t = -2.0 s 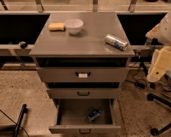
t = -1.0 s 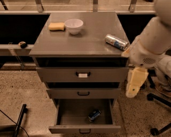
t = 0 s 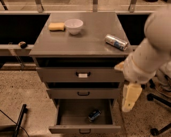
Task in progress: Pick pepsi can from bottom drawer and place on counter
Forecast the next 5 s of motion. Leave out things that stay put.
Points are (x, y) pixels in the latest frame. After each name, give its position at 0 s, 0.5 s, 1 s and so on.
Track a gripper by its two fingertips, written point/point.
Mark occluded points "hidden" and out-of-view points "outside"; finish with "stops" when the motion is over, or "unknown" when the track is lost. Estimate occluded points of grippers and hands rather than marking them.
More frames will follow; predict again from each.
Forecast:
robot gripper with yellow fingers: (115, 68)/(125, 111) (104, 80)/(115, 120) (99, 83)/(113, 121) (94, 83)/(103, 118) (92, 85)/(98, 117) (90, 88)/(99, 118) (88, 90)/(101, 120) (90, 92)/(103, 120) (92, 94)/(105, 120) (94, 96)/(107, 121) (92, 98)/(106, 123)

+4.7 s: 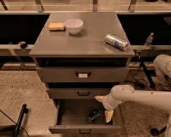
robot gripper with yellow fingers: (95, 97)/(107, 123) (91, 99)/(106, 123) (91, 99)/(104, 123) (91, 100)/(102, 123) (90, 102)/(99, 124) (88, 106)/(96, 124) (89, 111)/(93, 121) (89, 111)/(93, 121) (89, 111)/(93, 123) stops

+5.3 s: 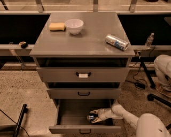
blue pepsi can: (94, 116) (99, 113) (104, 110) (108, 108) (110, 107) (116, 103) (123, 98) (121, 85) (112, 74) (105, 63) (100, 49)
robot gripper with yellow fingers: (90, 112)/(92, 123) (95, 109)/(97, 120) (100, 106)/(103, 117) (104, 103)/(107, 115) (105, 102)/(108, 114) (110, 99)/(114, 112) (115, 97)/(119, 109) (110, 84)/(118, 96) (101, 72)/(111, 84) (94, 59)/(106, 72) (90, 44)/(102, 59)

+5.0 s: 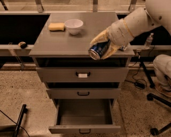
blue pepsi can: (100, 49) (96, 43) (91, 37) (87, 34) (81, 36) (82, 38) (82, 39) (82, 40) (80, 37) (81, 38) (82, 40)
robot gripper with yellow fingers: (90, 44)/(102, 59) (86, 38)/(97, 53) (82, 32)/(93, 47) (78, 28)/(88, 44) (73, 30)/(82, 45) (74, 33)/(82, 47) (75, 34)/(82, 48) (76, 33)/(83, 51) (76, 23)/(87, 56) (78, 22)/(89, 55) (83, 18)/(96, 52)

